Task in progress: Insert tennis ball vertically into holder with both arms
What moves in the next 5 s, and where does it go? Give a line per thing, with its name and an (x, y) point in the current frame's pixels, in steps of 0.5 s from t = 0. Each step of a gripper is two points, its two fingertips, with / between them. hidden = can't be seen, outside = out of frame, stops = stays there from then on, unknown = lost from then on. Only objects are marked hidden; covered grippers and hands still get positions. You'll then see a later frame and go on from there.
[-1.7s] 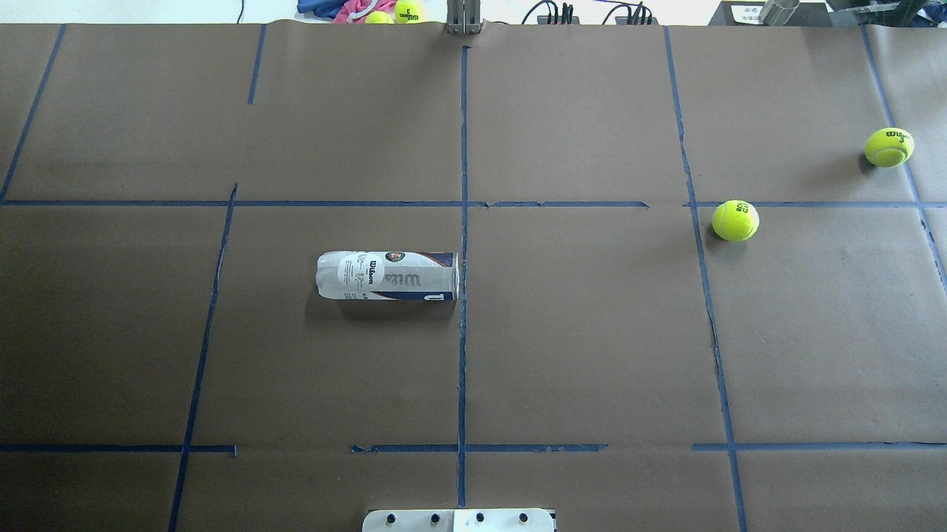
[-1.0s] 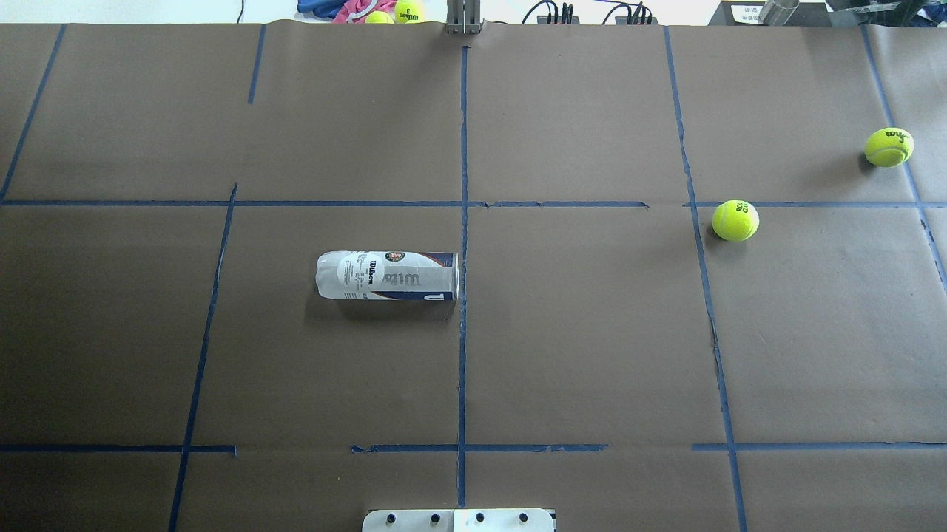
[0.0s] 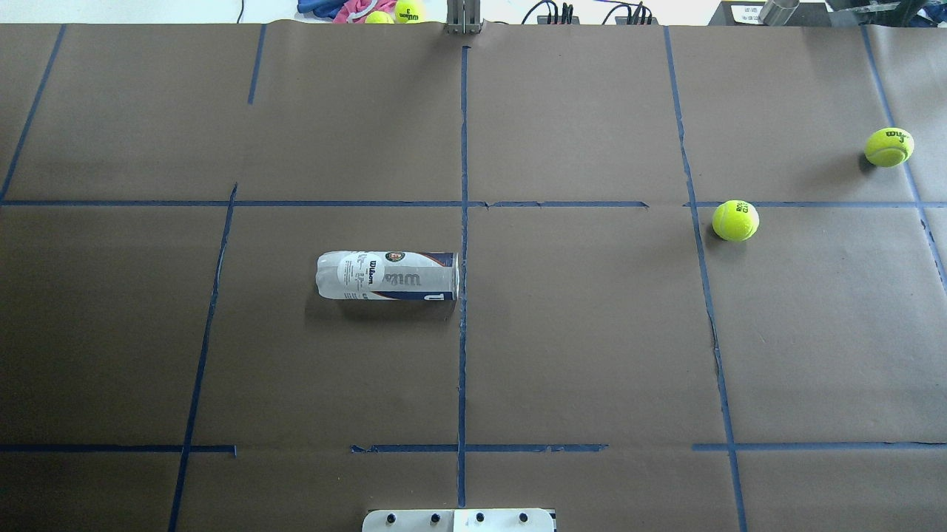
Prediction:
robot's left gripper: outside outside outside (156, 196)/(184, 235) (311, 213)/(328, 261) (390, 220)/(395, 278) (433, 235)/(433, 291) (438, 244)/(438, 298) (438, 254)/(437, 308) (440, 260)/(439, 313) (447, 260)/(446, 312)

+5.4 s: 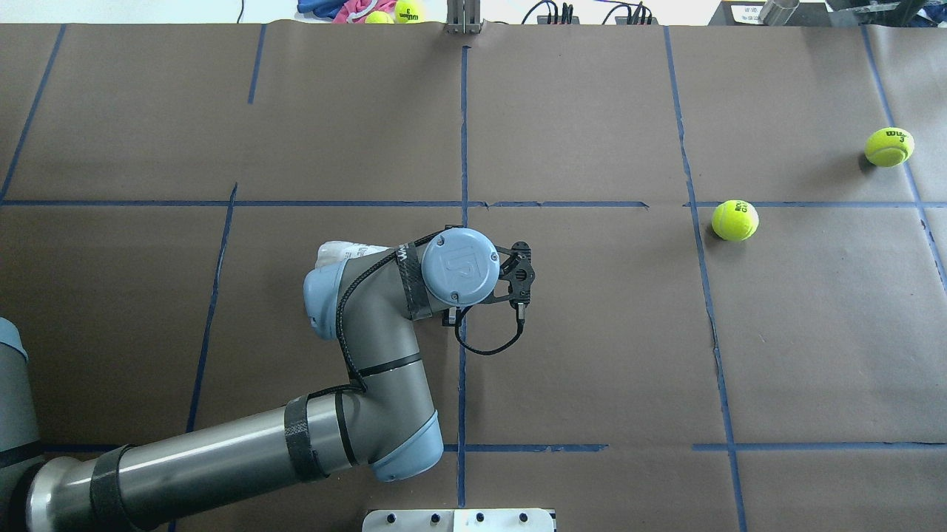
clear tennis ball can: (391, 270) (410, 250) (475, 237) (481, 227) (486, 218) (486, 225) (484, 239) (477, 244) (468, 245) stops
robot's left gripper: (448, 259)/(447, 302) (467, 228)/(470, 272) (517, 178)/(539, 222) (522, 143)/(558, 181) (494, 149)/(532, 183) (483, 173)/(519, 206) (481, 190)/(516, 223) (469, 198)/(502, 231) (457, 200)/(489, 232) (452, 197)/(488, 233) (450, 196)/(490, 237)
robot's right gripper: outside outside outside outside outside outside (912, 189)/outside (858, 181)/(903, 166) (840, 171)/(880, 151) (831, 168)/(869, 144) (819, 176)/(859, 152)

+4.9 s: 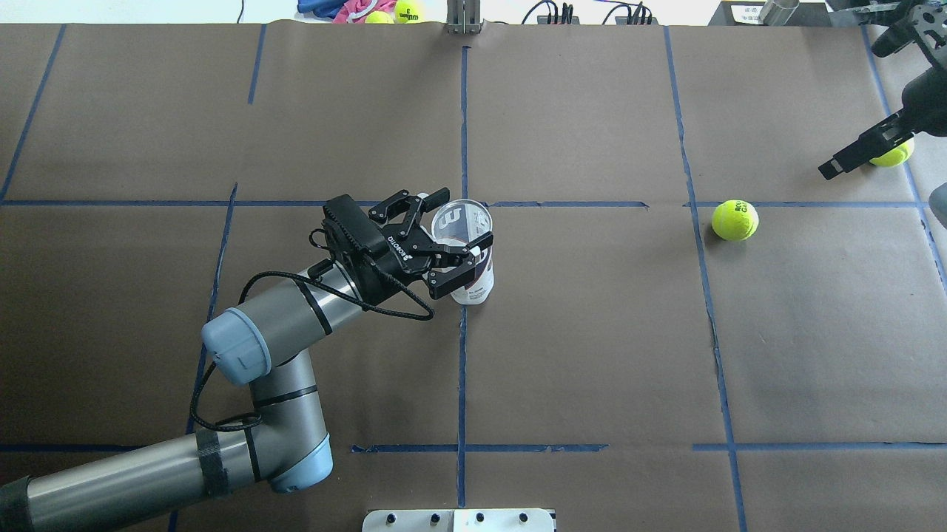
yellow tennis ball: (735, 220) (735, 220) (735, 220) (735, 220) (735, 220) (721, 214) (670, 194) (619, 174) (552, 177) (490, 204) (477, 227)
robot's left gripper: (450, 196)/(489, 236) (450, 197)/(490, 237) (450, 197)/(491, 238) (452, 201)/(493, 242) (452, 202)/(493, 243) (452, 202)/(493, 243) (452, 206)/(493, 247) (454, 212)/(495, 253) stops
robot's right gripper: (823, 173)/(862, 149) (795, 187)/(836, 167) (758, 208)/(801, 192) (741, 226)/(784, 211) (717, 227)/(761, 213) (714, 231)/(746, 220) (689, 206)/(722, 196) (610, 170)/(651, 169) (521, 177)/(567, 184) (457, 203)/(505, 210) (444, 216)/(496, 223)

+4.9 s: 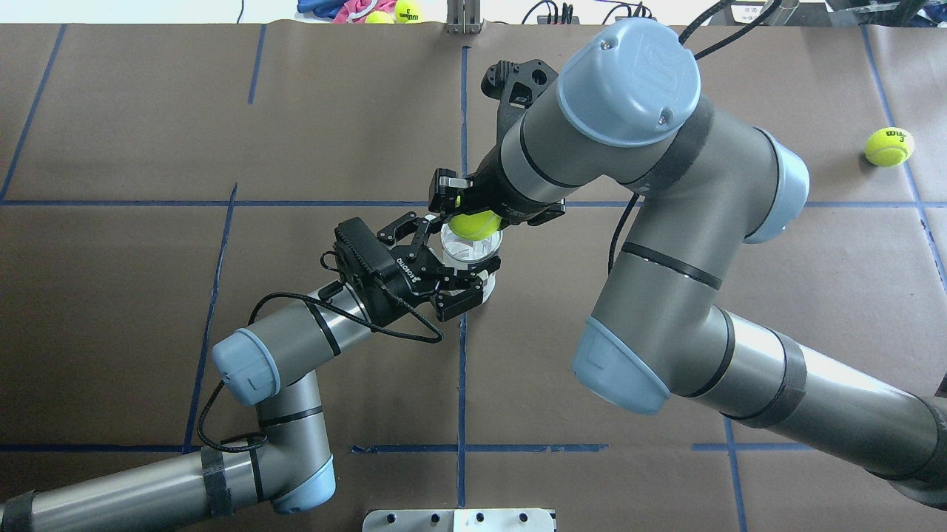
yellow tennis ball: (475, 217) (484, 260) (475, 266) (476, 273) stops
robot's right gripper: (446, 214)/(495, 221) (436, 214)/(504, 222) (446, 207)/(514, 216) (499, 179)/(564, 188) (639, 149)/(699, 143) (725, 148)/(782, 130) (782, 136)/(835, 110) (842, 142)/(893, 114) (877, 156)/(926, 131) (881, 155)/(929, 130) (867, 159)/(914, 133)

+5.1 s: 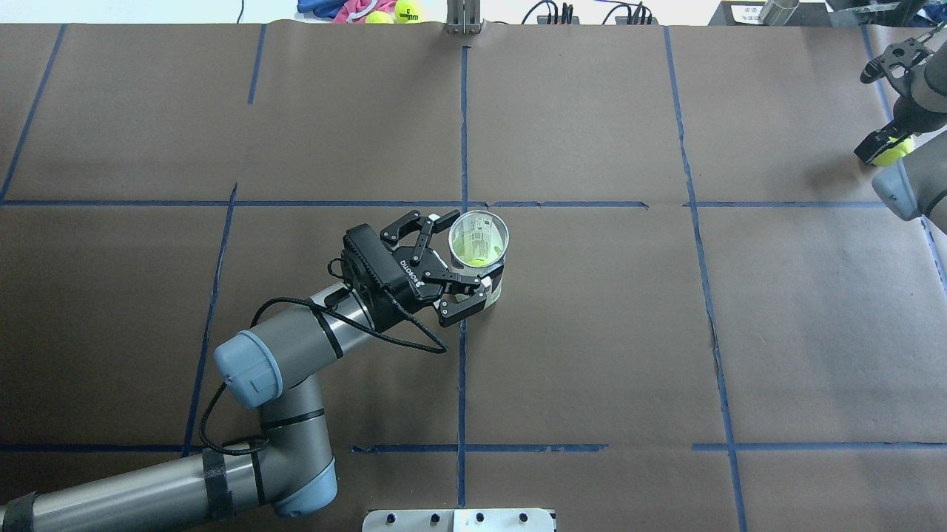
yellow tennis ball: (891, 146) (886, 141) (869, 132) (782, 141) (618, 194) (502, 219) (483, 216) (481, 245) (480, 252) (480, 257) (479, 262)
robot's left gripper: (460, 219)/(499, 265) (460, 219)/(499, 266) (460, 219)/(499, 265) (460, 219)/(499, 266) (461, 219)/(500, 266) (461, 219)/(501, 265) (461, 219)/(501, 265) (461, 219)/(500, 266) (462, 218)/(502, 265) (469, 205)/(511, 255) (456, 161)/(502, 210)
robot's right gripper: (867, 159)/(913, 133) (866, 161)/(910, 135) (853, 139)/(886, 121) (762, 144)/(802, 132) (568, 198)/(616, 202) (469, 211)/(519, 221) (455, 208)/(504, 217) (449, 209)/(516, 220) (448, 208)/(517, 219) (463, 174)/(532, 188) (589, 101)/(654, 119)

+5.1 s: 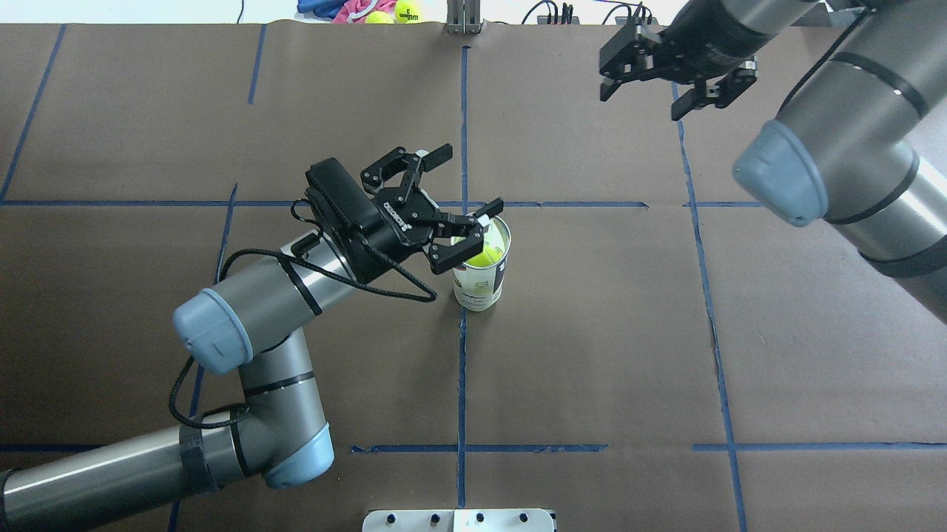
robot's left gripper: (449, 151)/(496, 199) (352, 99)/(401, 127) (248, 61)/(300, 73) (136, 33)/(191, 42) (26, 59)/(82, 75) outside/(15, 118) outside outside outside outside outside
robot's right gripper: (604, 98)/(669, 115) (716, 82)/(778, 88) (769, 57)/(830, 60) (830, 38)/(888, 38) (915, 46)/outside outside outside outside outside outside outside

